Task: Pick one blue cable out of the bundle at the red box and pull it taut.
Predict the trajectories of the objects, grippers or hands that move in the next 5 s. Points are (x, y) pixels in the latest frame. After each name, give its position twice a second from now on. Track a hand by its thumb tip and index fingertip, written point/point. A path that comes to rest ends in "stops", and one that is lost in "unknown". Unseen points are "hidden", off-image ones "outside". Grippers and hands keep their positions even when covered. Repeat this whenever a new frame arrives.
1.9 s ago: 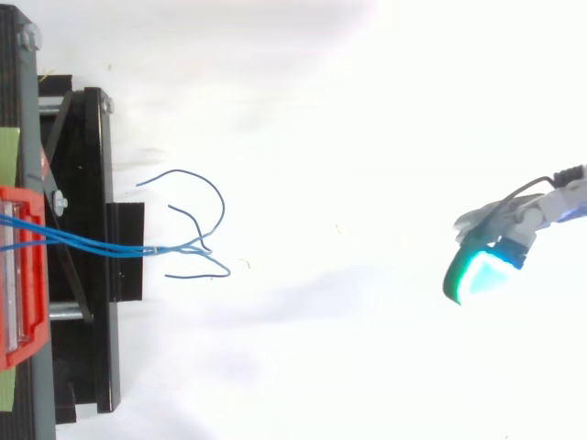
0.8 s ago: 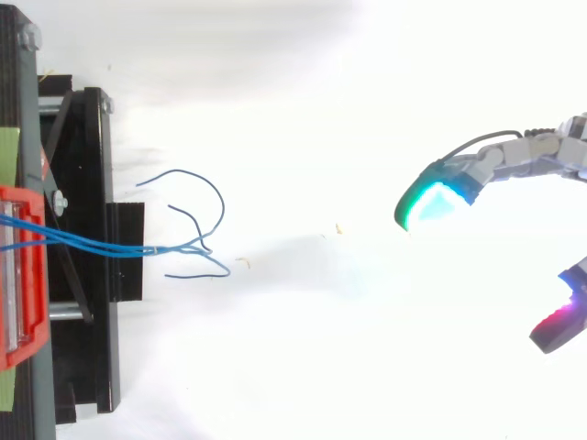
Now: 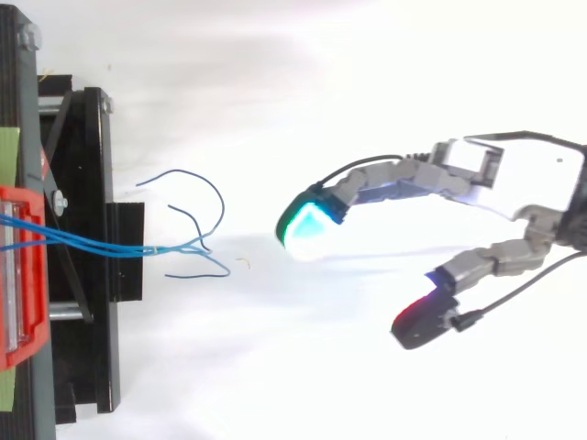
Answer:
robot hand: (390, 327)/(295, 254) (327, 324)/(242, 252) (285, 312)/(207, 245) (242, 309)/(170, 248) (202, 318)/(132, 263) (183, 310)/(122, 263) (174, 294)/(120, 253) (176, 279)/(125, 239) (177, 286)/(127, 242) (175, 290)/(128, 246) (177, 294)/(139, 260)

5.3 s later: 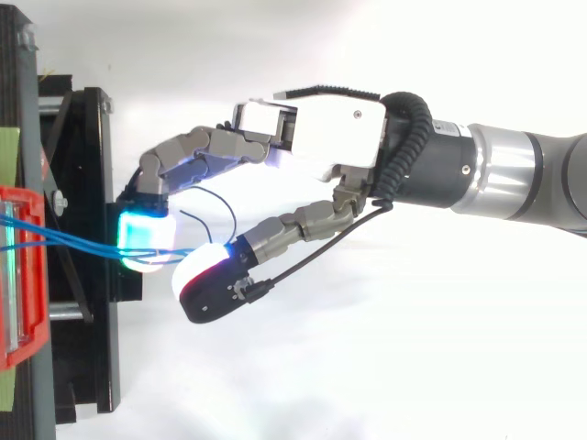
blue cable: (145, 252) (144, 252) (146, 251) (150, 252) (152, 252) (153, 251) (156, 252) (160, 256) (157, 250) (156, 245) (156, 242)
blue cable: (132, 253) (132, 253) (132, 253) (137, 254) (140, 254) (143, 254) (146, 255) (149, 258) (147, 252) (146, 247) (146, 245)
blue cable: (160, 242) (157, 244) (158, 243) (164, 244) (167, 244) (170, 244) (173, 245) (174, 247) (171, 247) (170, 244) (170, 237)
robot hand: (179, 296)/(145, 269) (174, 285)/(148, 271) (168, 285)/(143, 271) (163, 294)/(135, 273) (161, 295)/(138, 275) (159, 296)/(141, 277) (158, 297)/(144, 279) (158, 299)/(146, 281) (159, 303)/(147, 282) (157, 300)/(146, 281) (151, 288)/(143, 279)

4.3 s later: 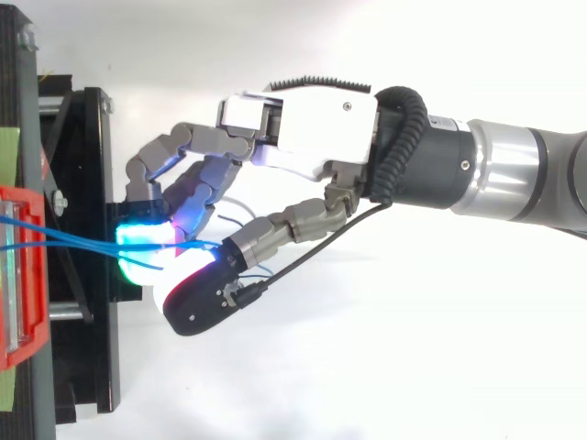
blue cable: (156, 247) (156, 243) (156, 240) (156, 238) (157, 237) (155, 234) (157, 231) (163, 226) (169, 222) stops
blue cable: (146, 248) (146, 246) (146, 243) (146, 242) (146, 237) (145, 235) (147, 233) (151, 229) (157, 225) stops
blue cable: (170, 247) (170, 240) (170, 233) (170, 233) (170, 227) (168, 223) (172, 218) (176, 217) (182, 214) (184, 225) (183, 219)
robot hand: (160, 305)/(148, 282) (154, 293)/(145, 280) (148, 281)/(141, 277) (145, 278)/(139, 275) (155, 280)/(150, 273) (164, 276)/(164, 270) (159, 276)/(159, 267) (145, 267)/(149, 263) (148, 265)/(154, 260) (163, 285)/(161, 259) (149, 255)/(160, 258)

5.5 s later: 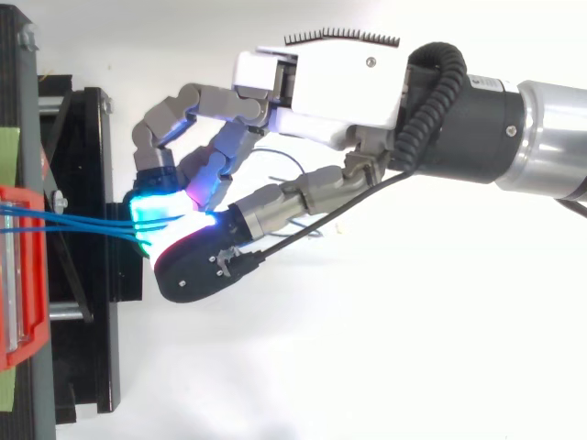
blue cable: (161, 225) (158, 222) (158, 222) (158, 221) (158, 221) (157, 229) (156, 236) (154, 247) (145, 260) (136, 269) (130, 271)
blue cable: (186, 221) (181, 227) (178, 230) (176, 232) (173, 235) (171, 215) (169, 200) (166, 200) (147, 207) (139, 211) (136, 214)
robot hand: (154, 266)/(161, 258) (161, 282)/(162, 259) (165, 288)/(163, 259) (169, 293)/(163, 259) (172, 298)/(163, 258) (158, 273)/(161, 257) (146, 254)/(159, 257) (153, 270)/(160, 260) (170, 291)/(160, 260) (184, 301)/(160, 260) (164, 280)/(159, 261)

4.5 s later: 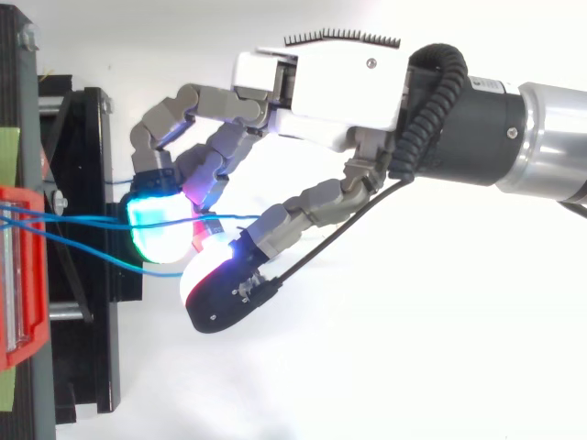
blue cable: (171, 222) (175, 223) (180, 225) (180, 228) (180, 225) (177, 222) (178, 225) (179, 229) stops
blue cable: (136, 269) (130, 271) (124, 272) stops
robot hand: (184, 301)/(160, 260) (164, 280)/(159, 261) (144, 259)/(157, 261) (143, 266)/(154, 262) (143, 264)/(156, 259) (135, 240)/(158, 253) (132, 236)/(157, 251) (140, 250)/(157, 254) (145, 259)/(158, 255) stops

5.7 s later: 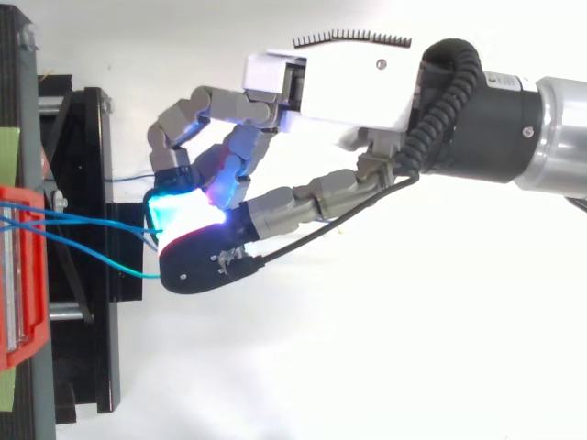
blue cable: (182, 230) (185, 228) (198, 234) (204, 236) stops
blue cable: (124, 269) (122, 278) (117, 290) stops
robot hand: (160, 260)/(177, 251) (181, 256)/(199, 246) (223, 258)/(238, 249) (244, 261)/(257, 253) stops

